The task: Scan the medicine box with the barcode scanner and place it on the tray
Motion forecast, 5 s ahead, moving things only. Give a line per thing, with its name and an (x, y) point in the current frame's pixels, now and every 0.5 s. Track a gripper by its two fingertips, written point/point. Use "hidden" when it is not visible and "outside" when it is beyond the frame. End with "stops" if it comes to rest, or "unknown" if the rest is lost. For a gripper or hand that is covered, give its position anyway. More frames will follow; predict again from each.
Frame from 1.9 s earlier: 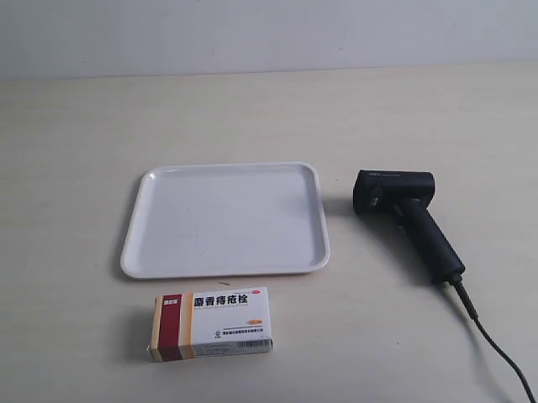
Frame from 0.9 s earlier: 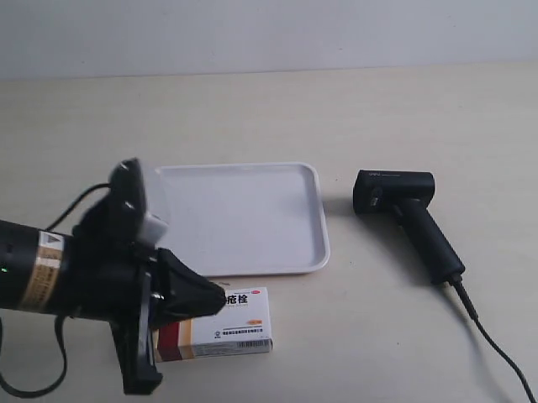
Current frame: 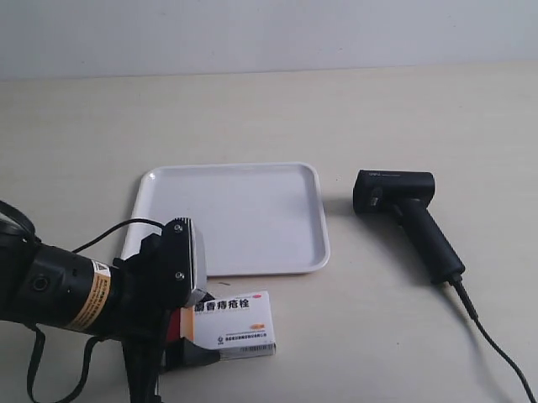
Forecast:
white and red medicine box: (215, 328) (203, 208) (198, 209) (196, 207) (194, 205) (194, 205) (198, 207) (197, 208) (199, 209) stops
black corded barcode scanner: (409, 220) (409, 220) (409, 220) (410, 219) (414, 211) (425, 185) (435, 165) (432, 170) (424, 193) (421, 205) (421, 206)
robot's left gripper: (216, 308)/(221, 366) (201, 197)/(212, 244) (198, 196)/(204, 234) (195, 195)/(201, 232) (195, 193)/(201, 230) (194, 192)/(201, 230) (199, 194)/(204, 233) (198, 207)/(202, 245) (190, 199)/(207, 225) (188, 165)/(216, 218) (171, 129)/(172, 131)
robot's right gripper: outside outside outside (384, 220)/(455, 211) (390, 212)/(431, 200) (408, 191)/(447, 164) (412, 158)/(449, 126) (407, 175)/(441, 143) (399, 197)/(441, 187) (390, 180)/(447, 169) outside

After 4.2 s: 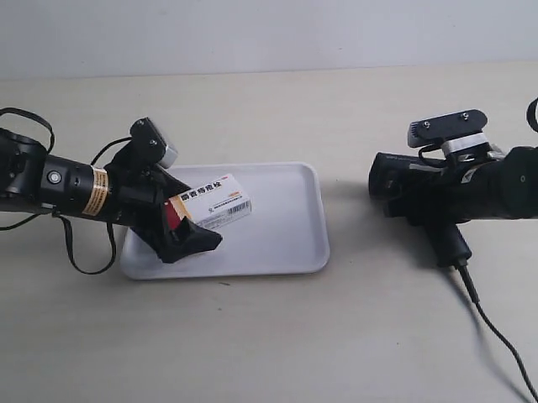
robot's left gripper: (192, 199)/(219, 242) (181, 122)/(205, 162) (133, 192)/(134, 194) (49, 267)/(50, 270) outside outside stops
robot's right gripper: (399, 202)/(440, 194) (412, 118)/(478, 103) outside outside outside outside outside outside outside outside outside

